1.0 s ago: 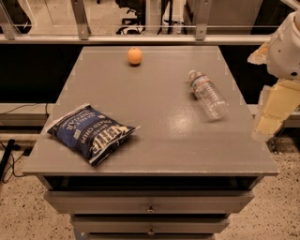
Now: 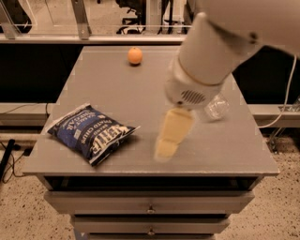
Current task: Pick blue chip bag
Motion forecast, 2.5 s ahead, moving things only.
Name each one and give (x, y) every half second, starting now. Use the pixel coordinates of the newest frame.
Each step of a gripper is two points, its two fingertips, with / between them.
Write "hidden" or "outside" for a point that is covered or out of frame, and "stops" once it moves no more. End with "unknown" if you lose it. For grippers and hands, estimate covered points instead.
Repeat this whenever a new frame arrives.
blue chip bag: (90, 134) (90, 134) (90, 134) (90, 132) (90, 128) (86, 107)
robot gripper: (162, 159)/(170, 81) (118, 163)/(129, 89) (93, 157)/(107, 95) (87, 153)/(100, 106) (91, 147)/(97, 128) (91, 118)/(96, 107)

